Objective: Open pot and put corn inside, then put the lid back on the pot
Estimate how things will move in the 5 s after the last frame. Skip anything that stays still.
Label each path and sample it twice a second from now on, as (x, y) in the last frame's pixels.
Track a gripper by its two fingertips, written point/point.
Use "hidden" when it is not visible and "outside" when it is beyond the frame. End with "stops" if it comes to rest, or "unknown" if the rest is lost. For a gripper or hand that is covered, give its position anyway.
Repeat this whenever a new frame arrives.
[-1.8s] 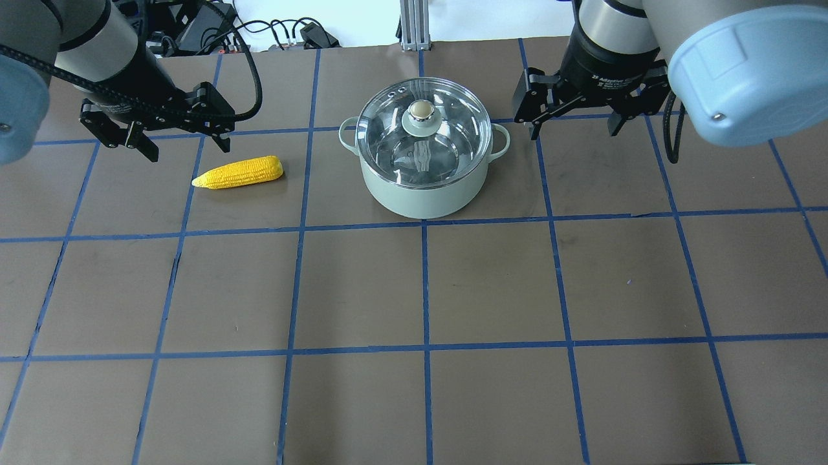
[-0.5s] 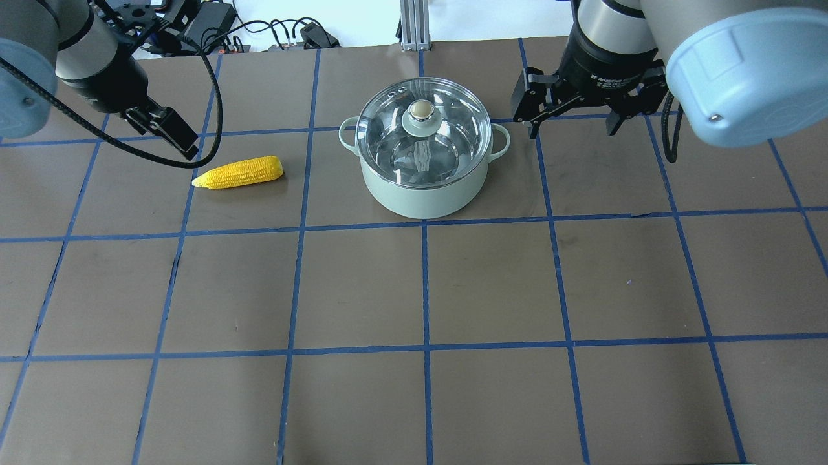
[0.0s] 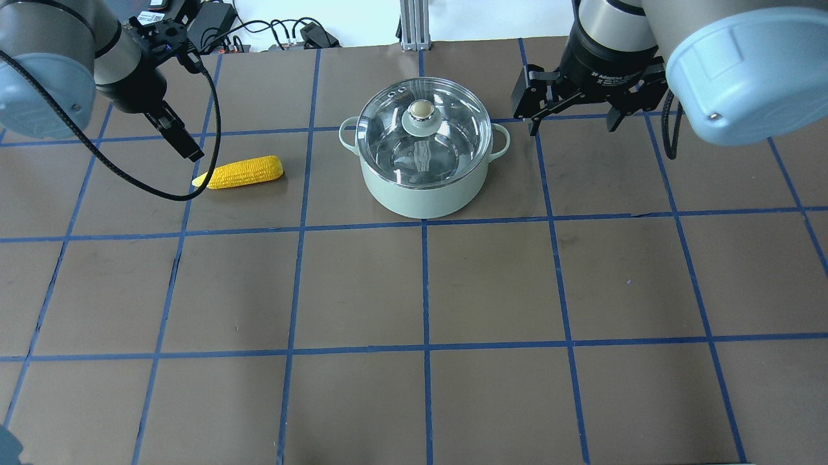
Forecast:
yellow corn cob: (239, 172) (239, 172) (239, 172) (239, 172) (239, 172) (239, 172) (230, 167) (218, 156) (204, 135) (201, 128) (202, 128)
glass pot lid with knob: (423, 130) (423, 130) (423, 130) (423, 130) (423, 130) (423, 130) (423, 130) (423, 130) (423, 130) (422, 130) (424, 111)
robot's left gripper: (171, 123)/(198, 157) (209, 129)/(220, 165) (227, 134)/(233, 170) (238, 146)/(241, 181) (241, 153)/(242, 187) (241, 160)/(241, 193) (234, 165)/(234, 183) (214, 143)/(215, 161) (204, 124)/(205, 139) stops
robot's right gripper: (535, 129)/(605, 126) (530, 110)/(599, 108) (517, 105)/(584, 104) (484, 65)/(545, 69) (412, 69)/(465, 79) (403, 100)/(454, 104) (404, 110)/(454, 111) (401, 111)/(447, 113) (400, 109)/(442, 111) (409, 113)/(435, 114) (413, 85)/(441, 85)

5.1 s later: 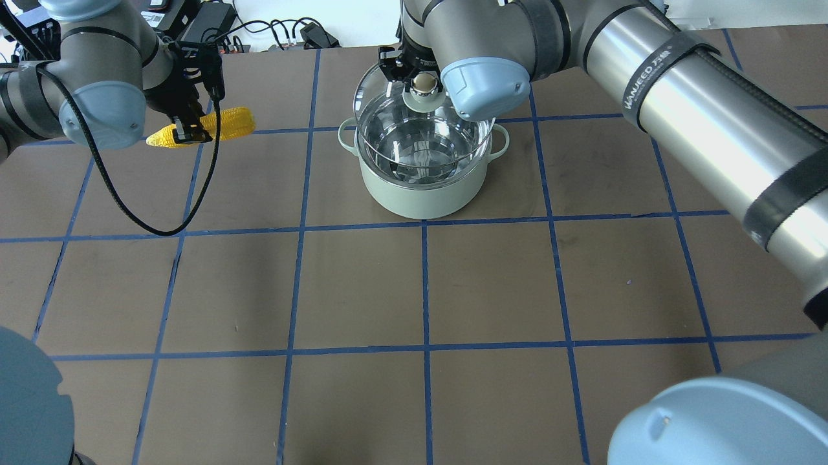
yellow corn cob: (202, 128) (279, 102) (369, 92) (415, 105) (424, 124) (425, 137) (425, 147) stops
glass pot lid with knob: (424, 106) (529, 87) (572, 114) (583, 121) (588, 121) (589, 121) (589, 121) (590, 121) (563, 95) (462, 111) (435, 123)
robot's left gripper: (209, 122)/(211, 136) (279, 96)/(283, 113) (363, 83)/(367, 101) (412, 96)/(415, 113) (422, 116)/(426, 131) (416, 104)/(430, 139) (385, 85)/(404, 126) (276, 71)/(305, 106) (192, 73)/(239, 97) (171, 103)/(230, 110) (169, 124)/(232, 124)
robot's right gripper: (420, 76)/(449, 76) (511, 56)/(546, 57) (560, 79)/(599, 81) (563, 86)/(602, 87) (567, 87)/(606, 88) (569, 88)/(608, 88) (568, 87)/(607, 87) (569, 85)/(608, 85) (549, 66)/(585, 67) (453, 84)/(483, 85) (424, 95)/(452, 100)

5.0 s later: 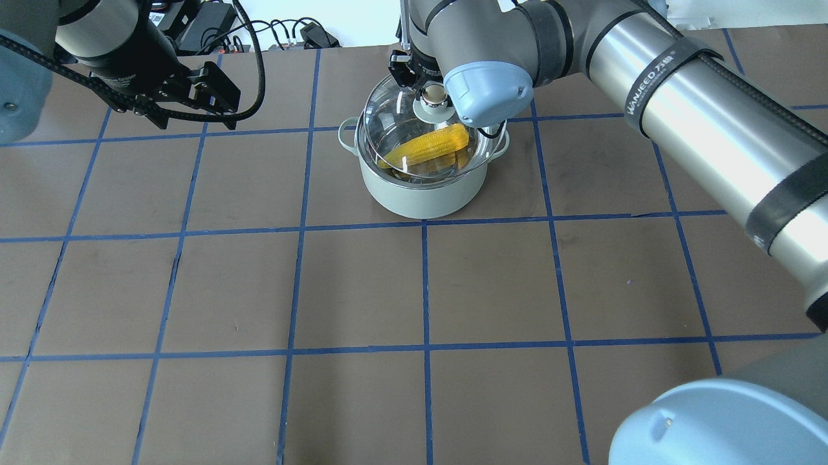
glass pot lid with knob: (435, 123) (428, 128) (424, 131) stops
robot's left gripper: (169, 124)/(232, 124) (169, 137)/(232, 137) (169, 142)/(232, 142) (169, 142)/(232, 142) (169, 141)/(232, 141) (170, 143)/(233, 142) (171, 143)/(234, 143) (171, 143)/(234, 143) stops
robot's right gripper: (425, 95)/(452, 100) (417, 105)/(443, 112) (415, 109)/(441, 116) (414, 111)/(440, 117) (413, 109)/(439, 116) (413, 109)/(439, 116) (409, 108)/(434, 114) (410, 109)/(435, 114) (412, 110)/(438, 115) stops

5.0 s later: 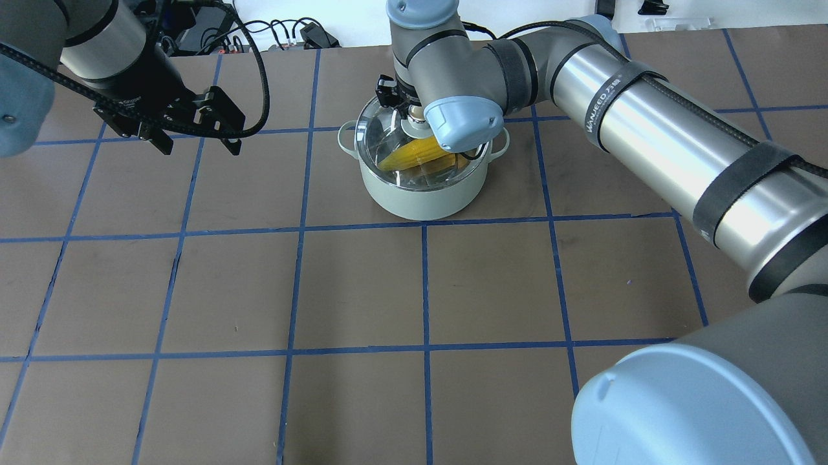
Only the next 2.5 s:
robot's right gripper: (411, 115)/(437, 121) (398, 103)/(446, 114) (433, 86)/(491, 96) (510, 92)/(581, 105) (513, 108)/(588, 118) (516, 111)/(591, 116)

